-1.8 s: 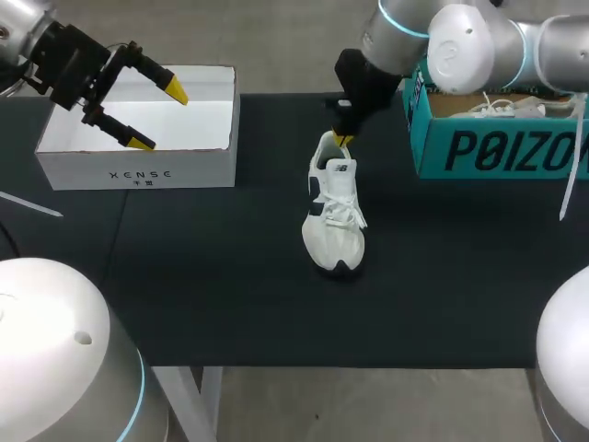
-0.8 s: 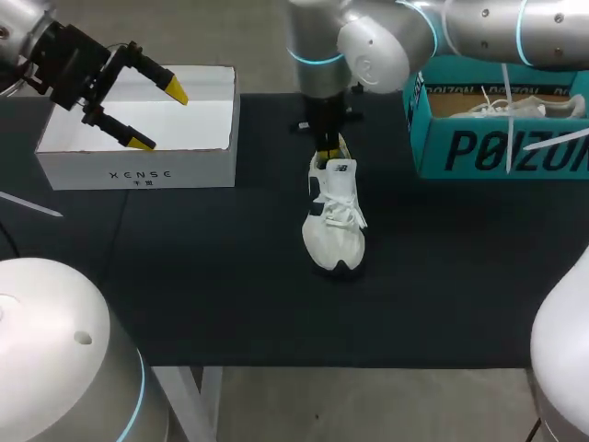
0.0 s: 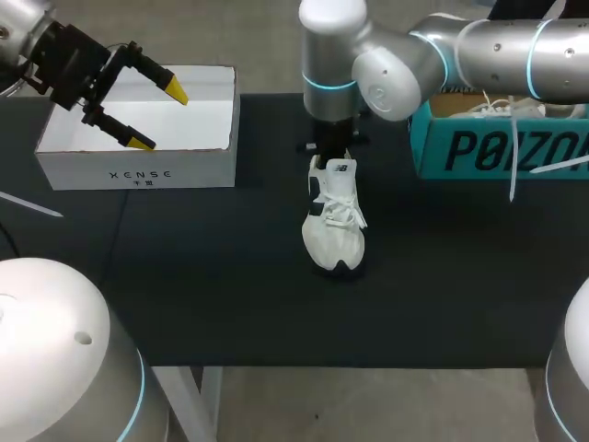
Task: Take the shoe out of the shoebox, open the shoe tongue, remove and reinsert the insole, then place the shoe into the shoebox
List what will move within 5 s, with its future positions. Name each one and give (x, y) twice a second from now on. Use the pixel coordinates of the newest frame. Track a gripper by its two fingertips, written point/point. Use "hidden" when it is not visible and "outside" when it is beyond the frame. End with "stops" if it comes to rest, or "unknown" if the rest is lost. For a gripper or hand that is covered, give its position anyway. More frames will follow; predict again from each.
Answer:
right gripper: (329, 179)/(336, 179) (329, 180)/(335, 180) (336, 173)/(342, 173) (339, 179)/(345, 179) (334, 178)/(341, 178) (337, 163)/(343, 163) (338, 158)/(344, 158) (336, 168)/(342, 168) (332, 172)/(342, 172) (327, 176)/(349, 175) (319, 180)/(356, 176)

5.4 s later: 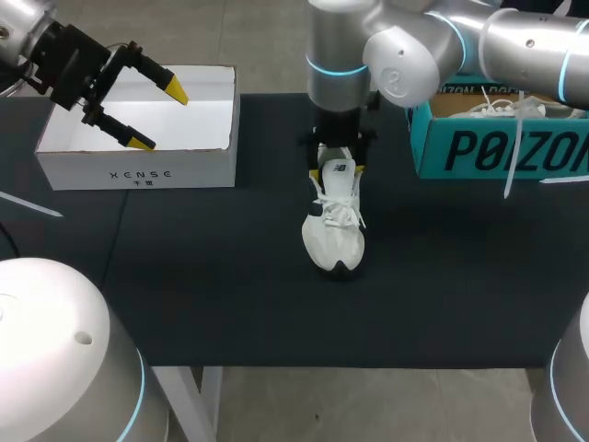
right gripper: (317, 181)/(358, 178) (311, 184)/(363, 180) (314, 184)/(356, 180) (327, 187)/(344, 186) (330, 182)/(336, 182) (312, 161)/(317, 161) (302, 148)/(305, 150) (318, 140)/(318, 140) (334, 133)/(331, 129) stops

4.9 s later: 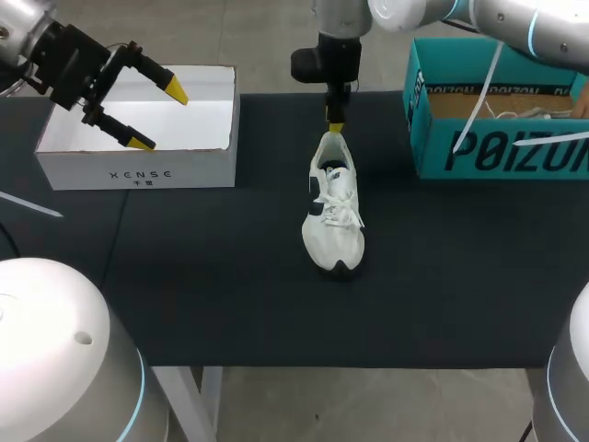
white sneaker: (334, 206) (334, 206) (334, 206) (334, 206) (336, 199) (329, 158) (331, 87) (336, 56) (343, 48) (354, 30) (367, 9)
right gripper: (335, 133)/(332, 125) (334, 149)/(333, 134) (330, 161)/(331, 141) (334, 164)/(335, 147) (335, 161)/(335, 154) (332, 119)/(333, 112) (350, 55)/(354, 49) (358, 23)/(364, 18) (377, 13)/(383, 9) outside outside

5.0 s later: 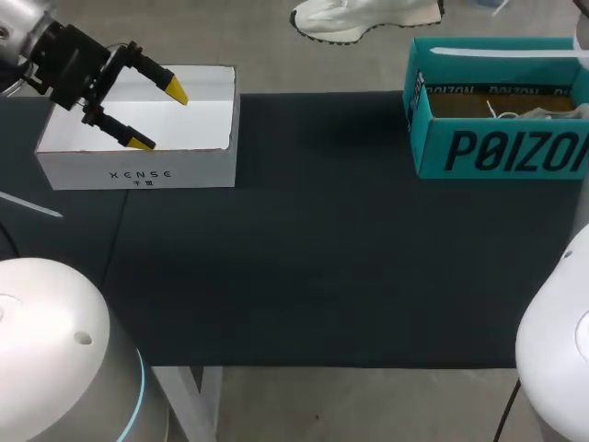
white sneaker: (367, 9) (378, 4) (429, 1) (472, 6) (504, 29) (512, 52) (512, 70) (508, 85) (504, 94) (502, 98) (502, 98)
right gripper: outside outside outside outside (574, 21)/(584, 23) (579, 45)/(587, 47) (576, 63)/(586, 65) (571, 81)/(582, 82) (562, 93)/(576, 97) (549, 93)/(577, 98) (538, 72)/(584, 75)

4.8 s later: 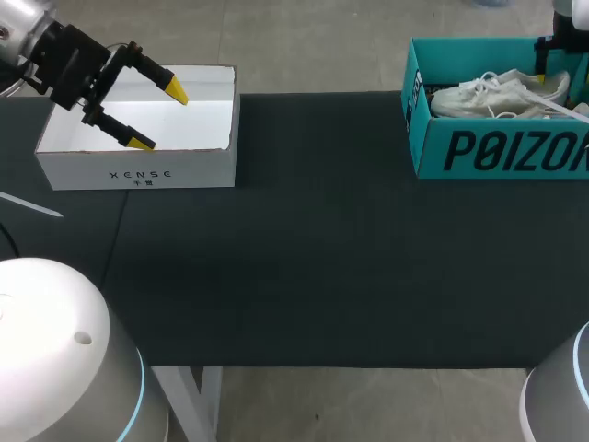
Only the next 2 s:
left gripper: (187, 103)/(153, 150) (187, 103)/(153, 150) (187, 103)/(153, 150) (194, 88)/(161, 136) (194, 66)/(167, 119)
right gripper: (541, 84)/(586, 87) (534, 53)/(582, 57) (532, 20)/(580, 23) (526, 20)/(574, 24) (528, 26)/(577, 30)

